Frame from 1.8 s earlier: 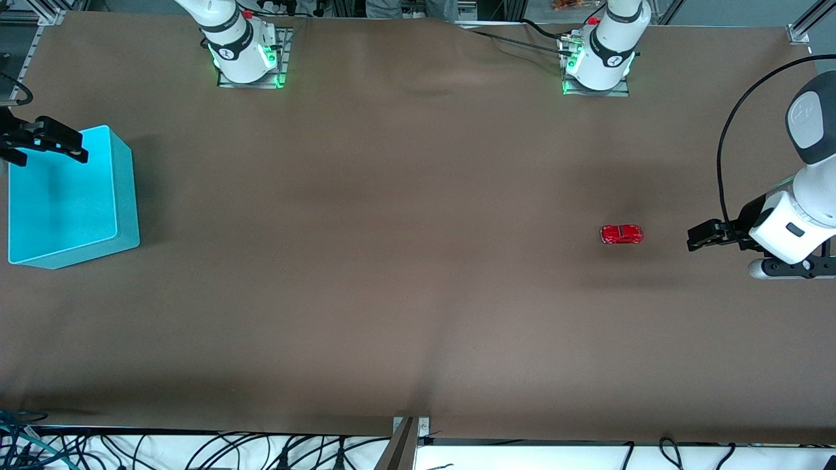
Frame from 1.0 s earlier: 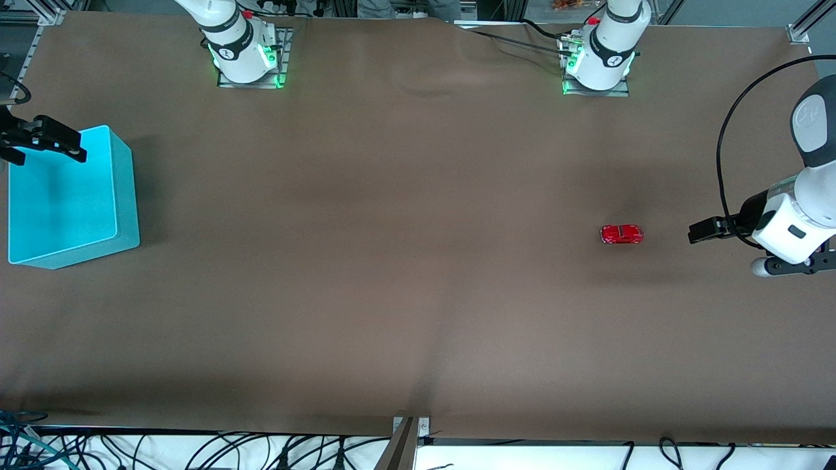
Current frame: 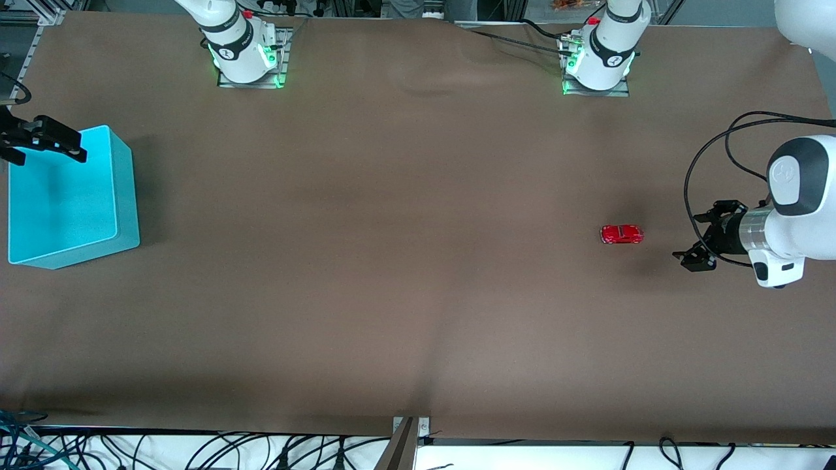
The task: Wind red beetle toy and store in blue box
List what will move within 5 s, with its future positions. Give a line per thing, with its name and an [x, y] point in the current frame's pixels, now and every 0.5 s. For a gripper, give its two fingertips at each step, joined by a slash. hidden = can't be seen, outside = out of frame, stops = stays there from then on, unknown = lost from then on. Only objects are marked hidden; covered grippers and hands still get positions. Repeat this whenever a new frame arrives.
red beetle toy car: [622, 234] [622, 234] [622, 234] [622, 234] [622, 234] [620, 232] [605, 236] [578, 239] [567, 238] [577, 238] [598, 238]
robot's left gripper: [675, 254]/[694, 220] [663, 268]/[665, 230] [650, 263]/[646, 228] [631, 259]/[627, 225] [622, 251]/[619, 218] [618, 242]/[617, 225] [603, 246]/[602, 230] [576, 248]/[575, 232] [564, 247]/[563, 231] [574, 247]/[573, 231] [594, 248]/[594, 232]

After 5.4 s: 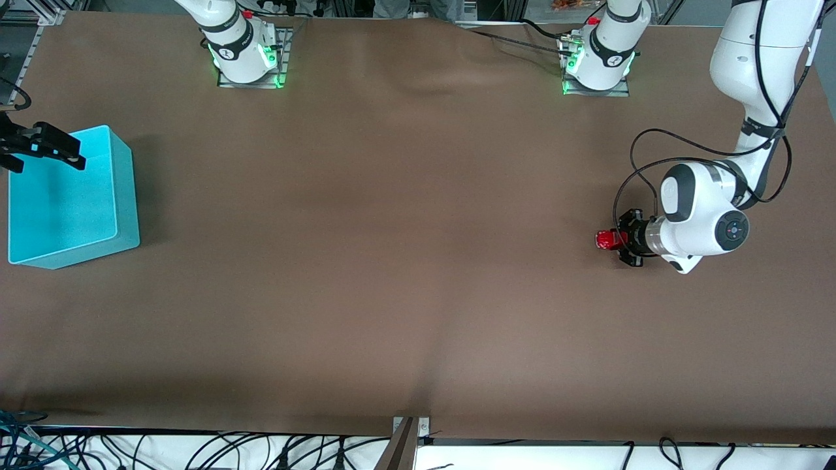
red beetle toy car: [615, 239] [634, 240] [646, 240] [653, 241] [657, 242] [660, 244] [547, 221] [369, 172] [212, 131] [109, 107] [53, 95]
robot's left gripper: [613, 249]/[613, 233] [636, 250]/[636, 234] [643, 250]/[643, 234] [651, 251]/[651, 235] [655, 251]/[655, 235] [658, 259]/[658, 235] [658, 262]/[658, 234] [666, 263]/[668, 233] [675, 262]/[689, 230] [692, 262]/[720, 237] [720, 262]/[757, 247]

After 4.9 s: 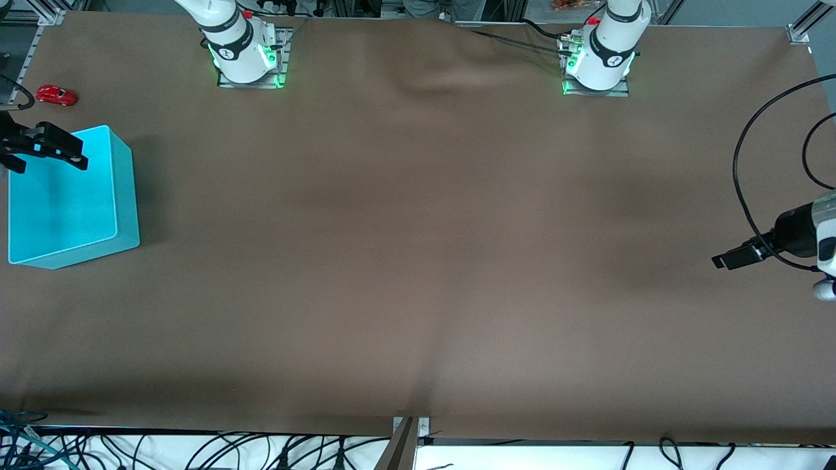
red beetle toy car: [56, 95] [39, 93] stops
robot's left gripper: [716, 262]/[751, 244] [722, 261]/[763, 251] [725, 256]/[768, 248] [717, 249]/[761, 245] stops
robot's right gripper: [25, 168]/[83, 165] [25, 168]/[83, 165] [26, 167]/[84, 164] [24, 167]/[82, 164] [8, 160]/[65, 160] outside outside outside outside outside outside

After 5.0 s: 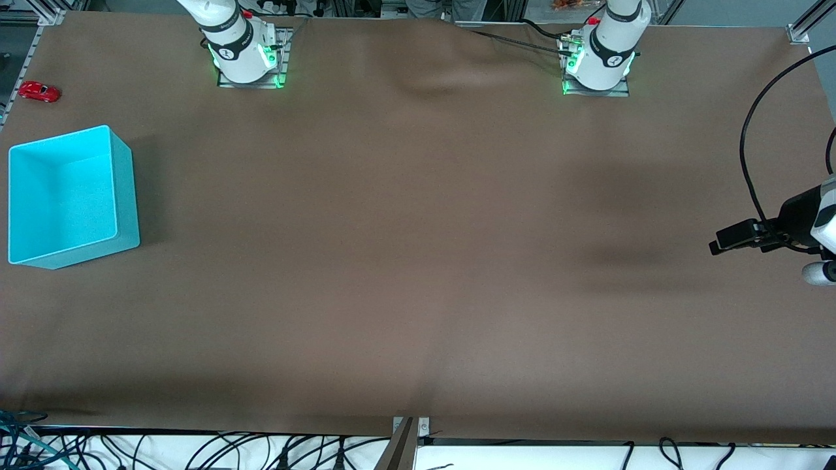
robot's right gripper: outside outside outside outside outside outside [1, 74]/[1, 104] [21, 73]/[21, 102] [31, 83]/[32, 111] [33, 79]/[32, 106] [39, 80]/[38, 108]

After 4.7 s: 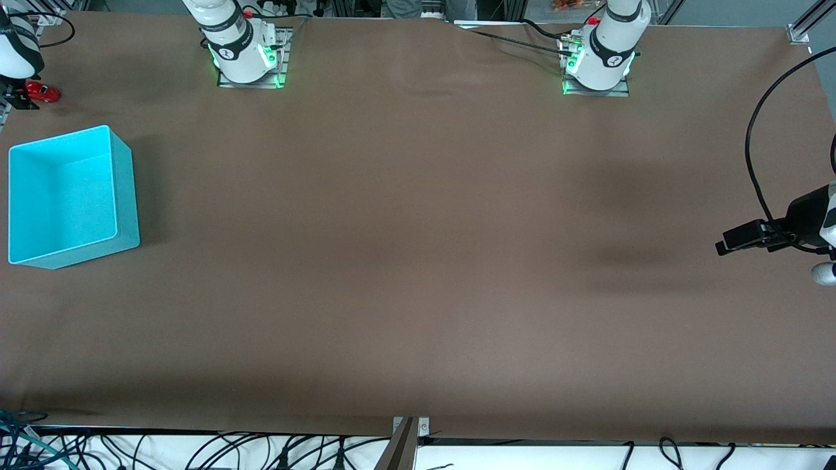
red beetle toy car: [39, 93] [39, 93] [35, 93] [29, 95] [12, 91] hidden hidden hidden hidden hidden [2, 189]
robot's right gripper: [35, 79]/[35, 107] [42, 78]/[40, 105] [38, 85]/[36, 99] [33, 89]/[31, 103] [10, 84]/[7, 98] outside outside outside outside outside outside/[13, 185]

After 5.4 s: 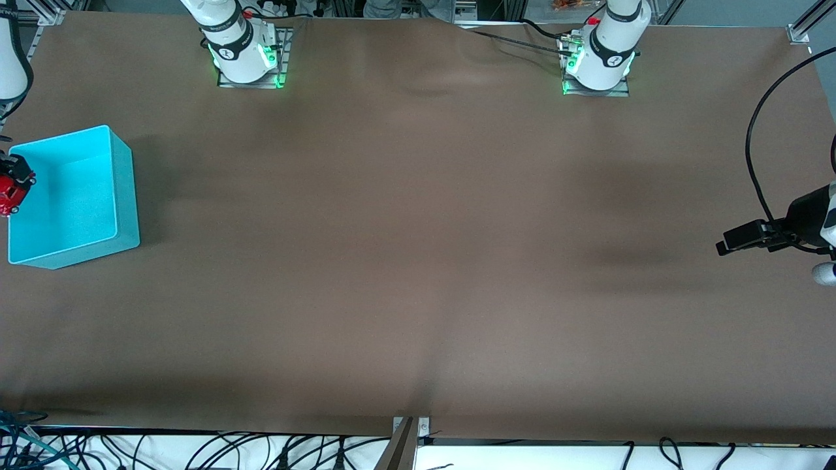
red beetle toy car: [9, 195] [39, 198] [59, 192] [78, 191] [90, 197] stops
robot's right gripper: [4, 182]/[26, 187] [36, 188]/[55, 193] [57, 181]/[75, 187] [72, 180]/[89, 185] [59, 176]/[89, 185] [47, 174]/[80, 185] [37, 177]/[72, 189] [53, 179]/[89, 190] [74, 180]/[111, 188] [41, 185]/[89, 189] [22, 175]/[74, 173]

